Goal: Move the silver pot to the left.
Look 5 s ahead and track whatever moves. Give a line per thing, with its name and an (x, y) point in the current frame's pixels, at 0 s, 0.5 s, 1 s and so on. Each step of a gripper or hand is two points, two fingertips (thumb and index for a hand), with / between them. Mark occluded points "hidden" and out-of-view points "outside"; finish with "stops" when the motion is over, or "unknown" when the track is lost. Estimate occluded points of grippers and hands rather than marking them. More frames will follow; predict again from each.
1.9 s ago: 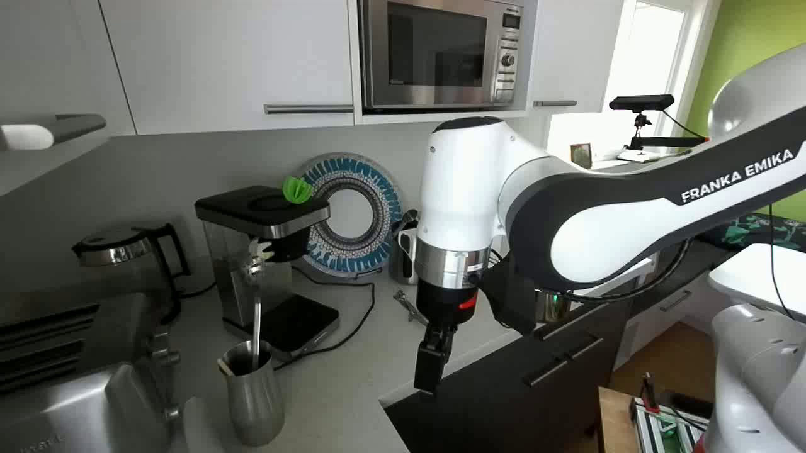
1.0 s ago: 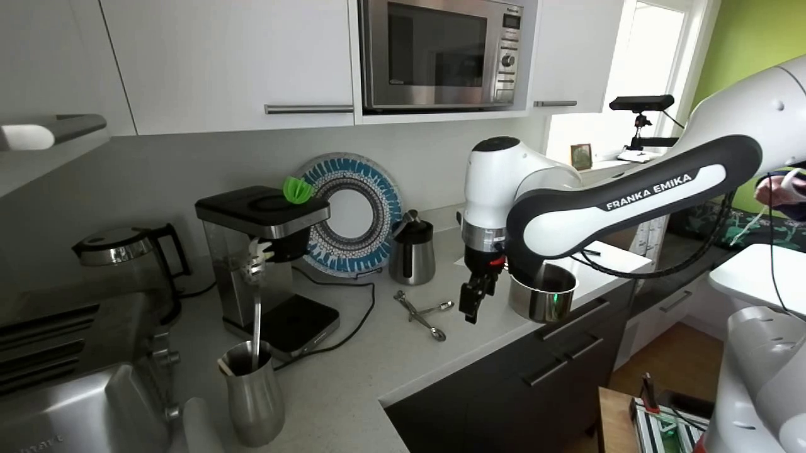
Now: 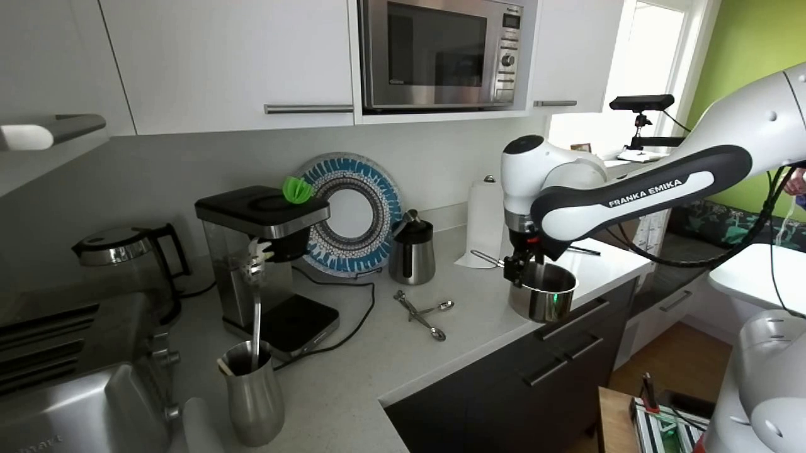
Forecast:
silver pot with long handle: (540, 291) (540, 291) (540, 291) (540, 291) (540, 291) (534, 290) (524, 283) (518, 262) (510, 240) (491, 236) (465, 248)
human hand: (797, 176)/(787, 187) outside outside outside outside (786, 228)/(777, 237) outside outside outside outside outside
gripper: (538, 263)/(518, 285) (545, 261)/(527, 282) (542, 260)/(527, 283) (536, 270)/(524, 294) (529, 286)/(519, 310) (516, 302)/(513, 312) (511, 299)/(510, 300) (512, 282)/(512, 283) (505, 262)/(505, 263) (499, 256)/(499, 257) (484, 268)/(485, 269)

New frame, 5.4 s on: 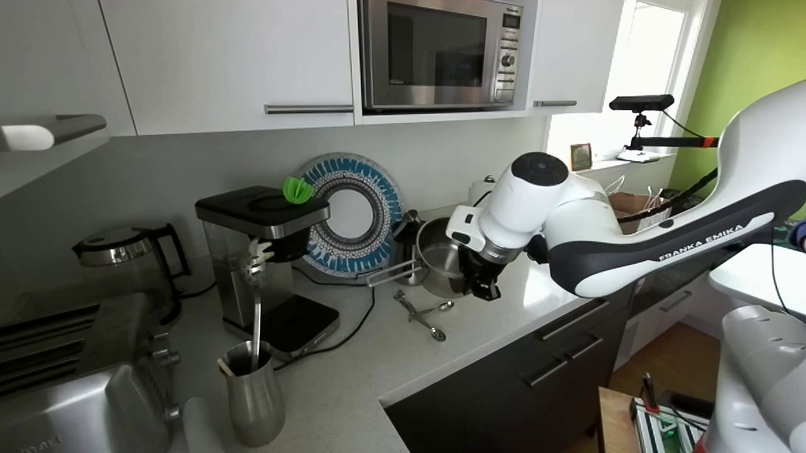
silver pot with long handle: (445, 258) (419, 261) (406, 271) (380, 334) (368, 358) (361, 369) (358, 369) (355, 368) (352, 368) (345, 373) (338, 377)
gripper: (465, 290)/(466, 291) (447, 284)/(448, 285) (435, 294)/(436, 295) (419, 347)/(421, 347) (396, 369)/(397, 369) (403, 374)/(405, 374) (410, 395)/(411, 395) (407, 384)/(409, 384) (397, 376)/(399, 376) (391, 382)/(392, 382) (383, 386)/(384, 386)

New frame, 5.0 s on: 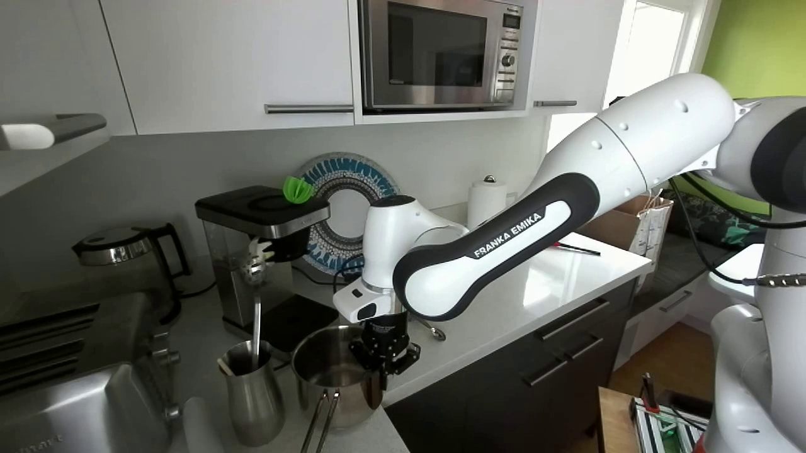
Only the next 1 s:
gripper: (383, 386)/(384, 386) (365, 380)/(382, 383) (358, 362)/(402, 372)

